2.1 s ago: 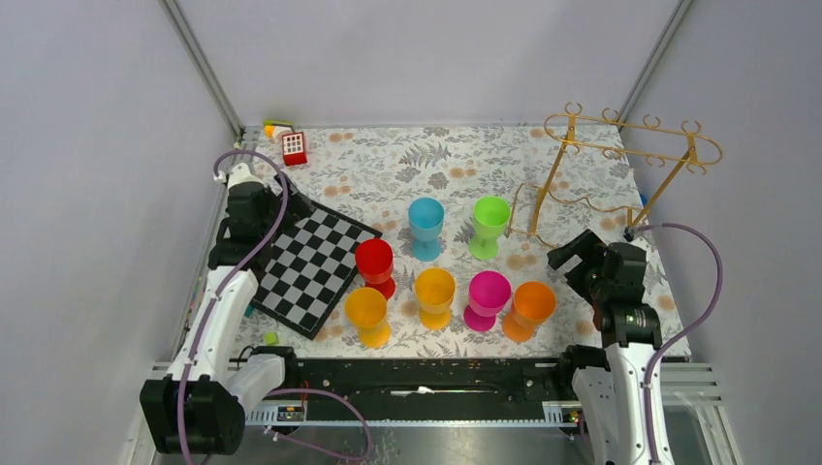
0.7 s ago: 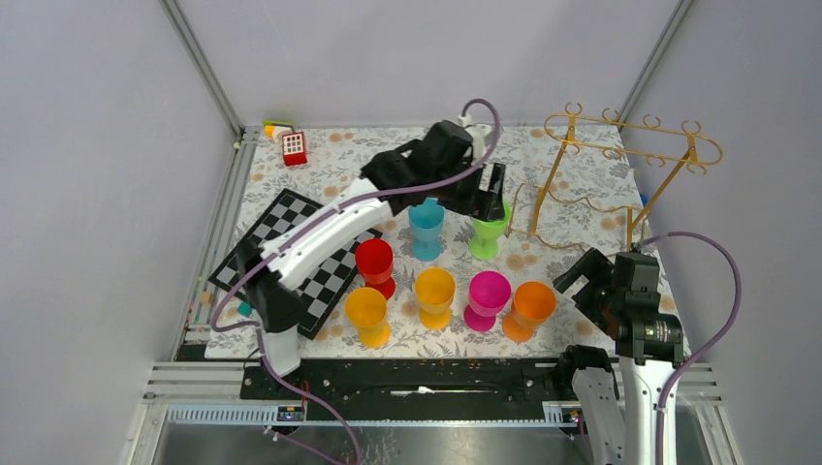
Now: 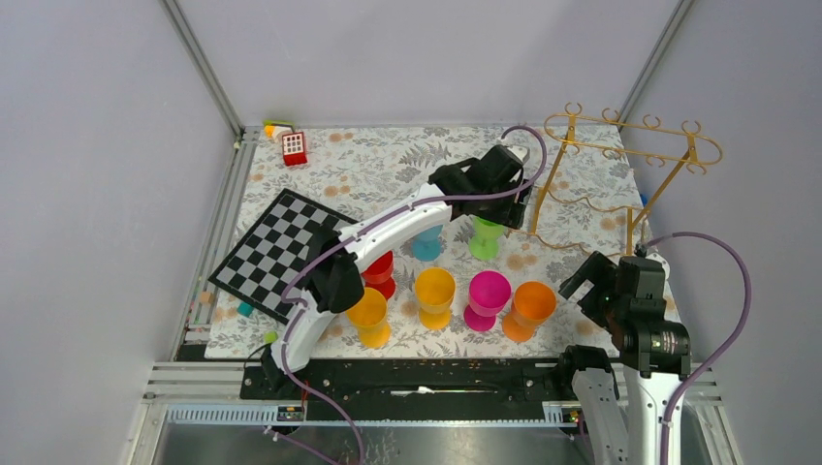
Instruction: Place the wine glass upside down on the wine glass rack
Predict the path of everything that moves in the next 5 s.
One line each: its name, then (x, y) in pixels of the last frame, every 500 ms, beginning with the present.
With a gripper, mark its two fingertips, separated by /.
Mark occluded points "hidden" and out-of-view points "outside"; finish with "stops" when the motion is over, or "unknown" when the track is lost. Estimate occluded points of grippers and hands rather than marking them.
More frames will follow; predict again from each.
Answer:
green wine glass: (488, 227) (487, 226) (483, 208) (447, 159) (400, 139) (404, 149) (431, 166) (444, 179) (450, 177) (457, 175) (462, 174)
robot's left gripper: (496, 215)/(520, 223) (505, 220)/(509, 221) (507, 208)/(507, 208) (453, 139)/(454, 139) (384, 128)/(385, 128) (392, 140)/(392, 140) (422, 153)/(422, 153) (429, 160)/(429, 160) (433, 161)/(433, 161) (426, 167)/(438, 159) (400, 164)/(420, 149)
robot's right gripper: (564, 285)/(597, 310) (568, 281)/(602, 306) (571, 267)/(606, 292) (565, 252)/(598, 274) (557, 198)/(585, 218) (529, 182)/(551, 202) (491, 188)/(514, 199) (491, 197)/(501, 200) (493, 194)/(496, 195) (498, 184)/(498, 184) (534, 157)/(534, 157)

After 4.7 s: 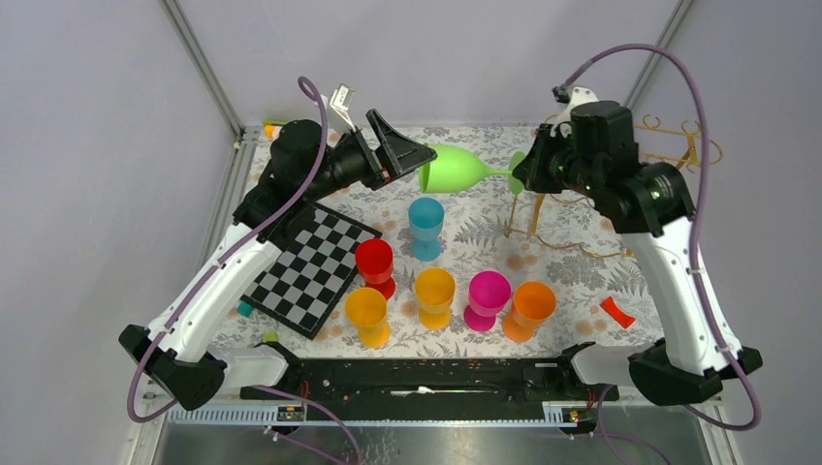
green wine glass: (465, 170) (459, 178) (443, 187) (421, 193) (413, 191) (411, 188) (409, 186) (403, 181) (366, 168) (360, 170) (360, 176)
robot's left gripper: (414, 165)/(434, 151) (382, 172)/(407, 157) (350, 180)/(382, 170) (348, 195)/(381, 182) (373, 165)/(390, 142) (399, 157)/(405, 137) (414, 158)/(414, 158) (410, 154)/(411, 154) (378, 149)/(378, 148) (357, 155)/(357, 155) (370, 168)/(370, 167)
robot's right gripper: (517, 171)/(517, 171) (525, 158)/(525, 158) (494, 151)/(494, 151) (443, 151)/(443, 151) (423, 161)/(423, 161) (417, 161)/(417, 161) (416, 165)/(416, 165) (417, 187)/(426, 150) (421, 208)/(446, 166) (461, 204)/(500, 187) (512, 218)/(541, 234)

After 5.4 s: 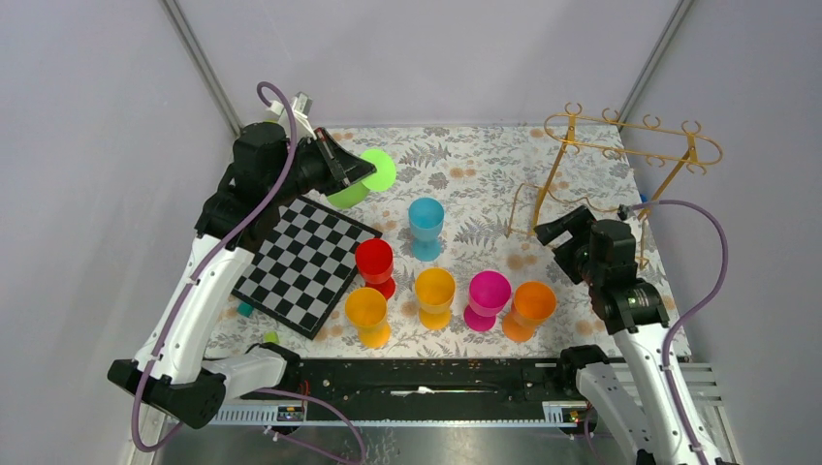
green wine glass: (360, 180) (363, 182) (366, 184) (364, 190) (363, 194) (363, 194) (363, 194) (366, 196) (373, 199) (389, 205) (420, 211)
gold wire wine glass rack: (608, 182) (608, 182) (608, 182) (604, 179) (597, 172) (571, 172) (550, 172) stops
robot's left gripper: (373, 166)/(373, 166) (378, 167)/(378, 166) (378, 170)/(378, 169) (376, 176)/(377, 175) (374, 178)/(374, 177) (375, 178)/(375, 177) (374, 178)/(375, 178) (377, 179)/(377, 179) (383, 181)/(383, 181) (399, 192)/(400, 192) (431, 199)/(432, 199)
robot's right gripper: (538, 227)/(558, 253) (559, 236)/(566, 258) (552, 222)/(556, 236) (539, 215)/(545, 228) (528, 209)/(529, 211) (501, 211)/(502, 211) (484, 215)/(487, 216) (480, 206)/(492, 219) (490, 215)/(498, 231) (512, 239)/(518, 256) (517, 219)/(526, 235)

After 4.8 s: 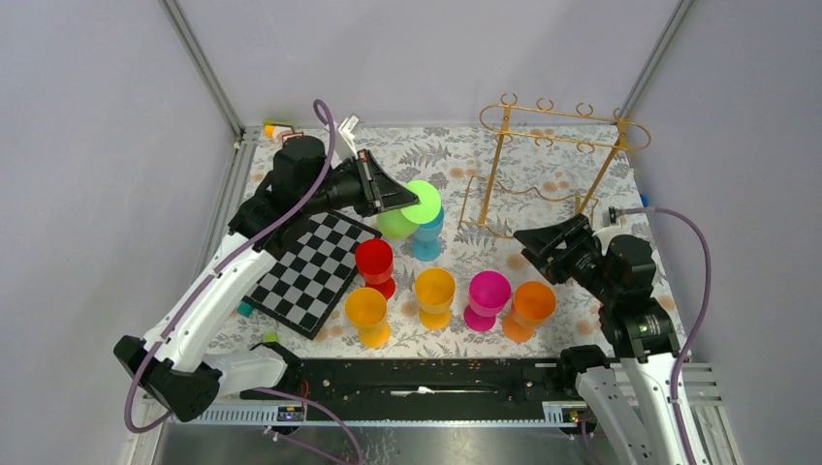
green wine glass: (407, 211) (441, 212) (464, 209) (480, 211) (488, 208) (491, 218) (514, 225) (532, 230) (543, 230) (540, 216) (554, 205)
robot's left gripper: (418, 198)/(418, 198) (452, 201)/(452, 201) (475, 198)/(475, 198) (493, 198)/(493, 198) (497, 195)/(497, 195) (491, 196)/(505, 191) (480, 186)/(504, 178) (471, 161)/(491, 147) (474, 147)/(488, 131) (462, 150)/(475, 134) (440, 171)/(457, 159)
robot's right gripper: (515, 232)/(523, 249) (516, 202)/(521, 217) (508, 192)/(511, 208) (500, 197)/(501, 205) (499, 199)/(499, 200) (499, 205)/(499, 205) (517, 217)/(517, 217) (529, 224)/(529, 224) (538, 220)/(538, 220) (536, 195)/(536, 195) (553, 179)/(553, 179)

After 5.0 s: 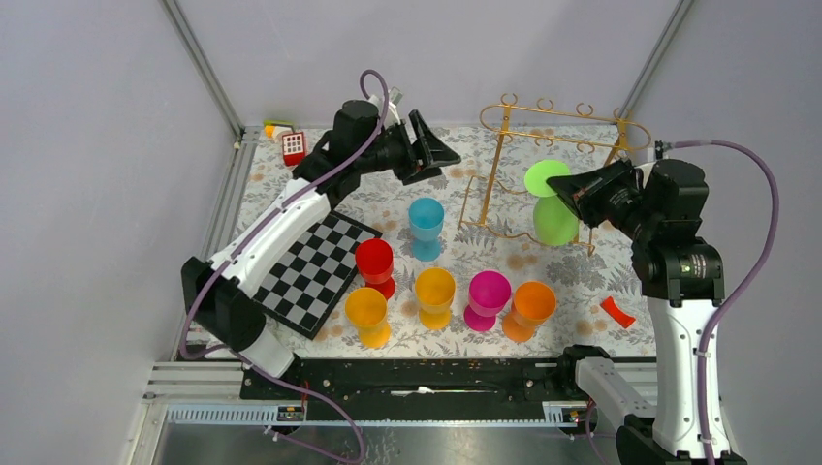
green wine glass: (552, 206) (594, 186) (607, 193) (618, 196) (619, 189) (618, 189) (618, 183) (618, 178) (614, 178) (609, 184) (606, 187)
robot's left gripper: (442, 170)/(458, 157) (415, 187)/(436, 180) (410, 190)/(434, 185) (399, 192)/(430, 187) (395, 189)/(427, 184) (394, 189)/(427, 185) (392, 193)/(425, 189) stops
robot's right gripper: (551, 180)/(551, 180) (596, 157)/(596, 157) (614, 162)/(614, 162) (627, 165)/(627, 165) (633, 156)/(633, 156) (632, 156)/(632, 156) (632, 152)/(632, 152) (632, 146)/(632, 146) (629, 146)/(629, 146) (628, 145)/(627, 155) (630, 127)/(623, 157)

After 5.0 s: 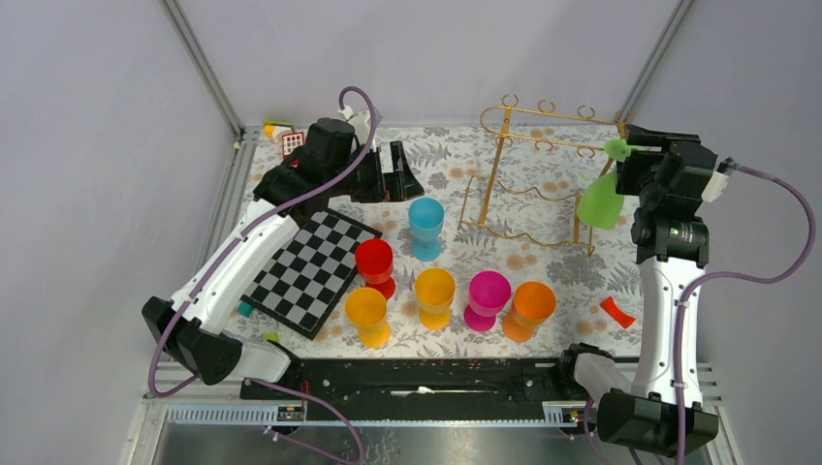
green wine glass: (606, 188) (604, 184) (605, 181) (605, 181) (605, 181) (605, 181) (605, 182) (606, 179) (606, 171) stops
robot's left gripper: (388, 192)/(422, 190) (388, 191)/(422, 189) (390, 184)/(424, 182) (417, 167)/(446, 159) (463, 155)/(480, 137) (478, 124)/(484, 108) (482, 116)/(485, 108) (485, 114)/(485, 113) (475, 119)/(476, 118) (475, 128)/(476, 127) (461, 138)/(475, 118)
robot's right gripper: (630, 126)/(623, 157) (629, 130)/(620, 169) (630, 134)/(621, 174) (629, 152)/(634, 193) (641, 145)/(656, 182) (632, 138)/(646, 167) (631, 136)/(645, 162) (632, 129)/(643, 147) (626, 116)/(635, 131) (620, 98)/(630, 116) (633, 80)/(653, 107)

